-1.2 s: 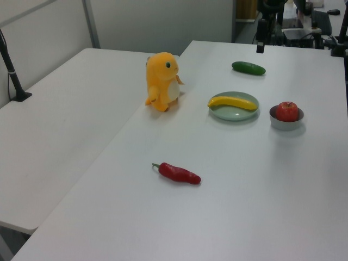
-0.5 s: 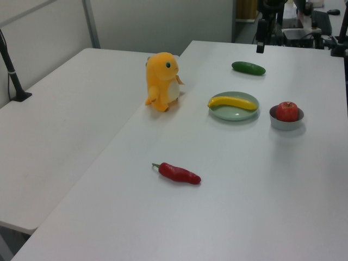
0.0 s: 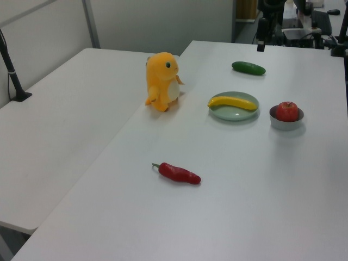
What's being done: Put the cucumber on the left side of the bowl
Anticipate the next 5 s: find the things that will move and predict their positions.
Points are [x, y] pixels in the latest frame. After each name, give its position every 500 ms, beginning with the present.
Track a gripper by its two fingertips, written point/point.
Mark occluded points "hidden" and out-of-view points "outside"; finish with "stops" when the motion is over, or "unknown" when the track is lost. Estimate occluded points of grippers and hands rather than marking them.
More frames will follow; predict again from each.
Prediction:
green cucumber: [249, 69] [249, 69] [249, 69] [249, 69] [249, 69] [249, 69] [248, 69] [248, 68] [247, 57] [247, 44] [255, 56]
gripper: [268, 43]/[261, 52] [275, 36]/[266, 44] [270, 27]/[261, 35] [262, 32]/[252, 40] [258, 44]/[246, 53] [256, 55]/[245, 65] [257, 61]/[247, 71] [253, 68]/[249, 74] [252, 57]/[247, 62] [253, 44]/[247, 49] [262, 50]/[258, 55]

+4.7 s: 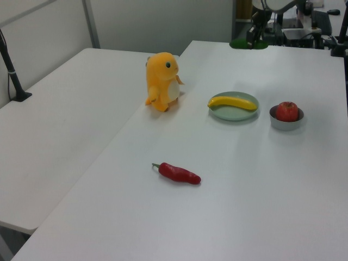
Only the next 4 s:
green cucumber: [249, 44] [258, 62] [268, 106] [278, 122] [280, 127] [281, 131] stops
gripper: [255, 44]/[250, 49] [265, 61]/[262, 67] [273, 103]/[272, 110] [285, 121]/[282, 129] [287, 121]/[285, 130] [288, 117]/[284, 133] [277, 102]/[271, 121] [269, 60]/[257, 74] [267, 44]/[255, 53]

